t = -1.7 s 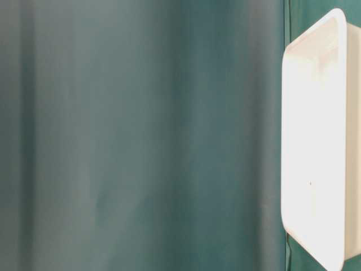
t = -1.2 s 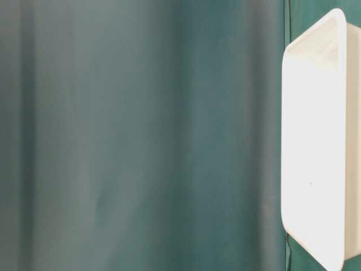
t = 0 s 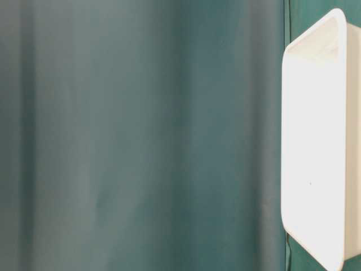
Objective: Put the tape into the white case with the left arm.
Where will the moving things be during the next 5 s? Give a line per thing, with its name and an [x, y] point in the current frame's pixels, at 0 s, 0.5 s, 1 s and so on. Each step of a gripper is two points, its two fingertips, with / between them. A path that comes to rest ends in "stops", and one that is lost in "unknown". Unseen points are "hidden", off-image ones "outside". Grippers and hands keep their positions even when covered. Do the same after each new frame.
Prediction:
robot's left gripper: outside outside outside outside outside outside outside outside outside outside [316, 252]/[324, 257]

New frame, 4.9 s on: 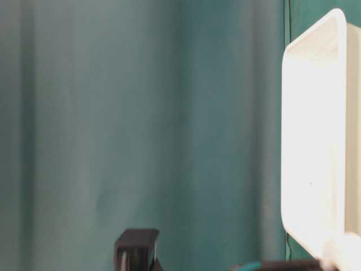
white tape roll: [346, 264] [317, 239] [293, 219] [304, 211] [323, 201] [328, 204] [330, 205] stops
robot's left gripper: [332, 265]/outside [275, 226]/[279, 224] [279, 220]/[283, 217] [277, 221]/[285, 215] [277, 225]/[291, 215] [271, 247]/[285, 244] outside outside outside outside outside

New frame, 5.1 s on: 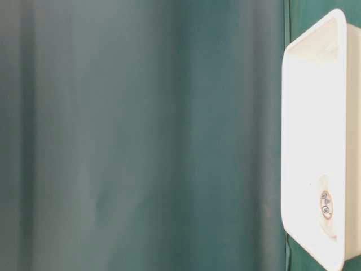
blue tape roll: hidden hidden hidden hidden hidden hidden hidden hidden hidden [351, 227] [311, 184]
robot's left gripper: outside [357, 259]/outside outside outside outside outside outside outside outside [355, 224]/outside [296, 177]/[302, 176]

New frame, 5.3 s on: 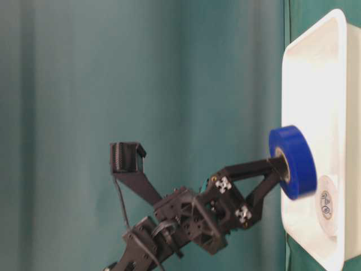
blue tape roll: [293, 163] [294, 148] [299, 145] [323, 139] [337, 135] stops
robot's left gripper: [281, 161]/[286, 157] [283, 149]/[288, 145] [287, 145]/[292, 142] [279, 148]/[298, 136] [280, 173]/[298, 165] [287, 242]/[309, 246] outside outside outside outside outside

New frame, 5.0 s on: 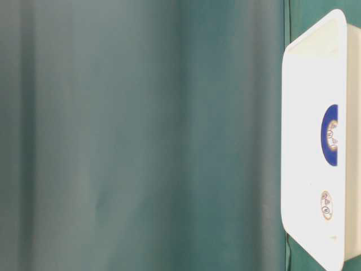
robot's left gripper: outside outside outside outside outside outside outside outside outside outside [311, 217]/[319, 224]

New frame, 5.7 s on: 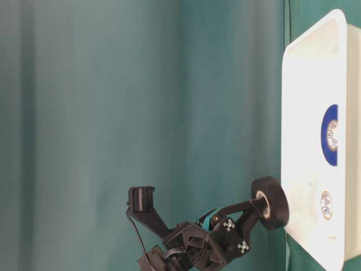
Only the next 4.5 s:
black tape roll: [270, 203] [274, 203] [306, 194] [313, 191] stops
robot's left gripper: [256, 201]/[261, 200] [260, 202]/[265, 201] [255, 205]/[276, 200] [259, 223]/[280, 219] outside outside outside outside outside outside

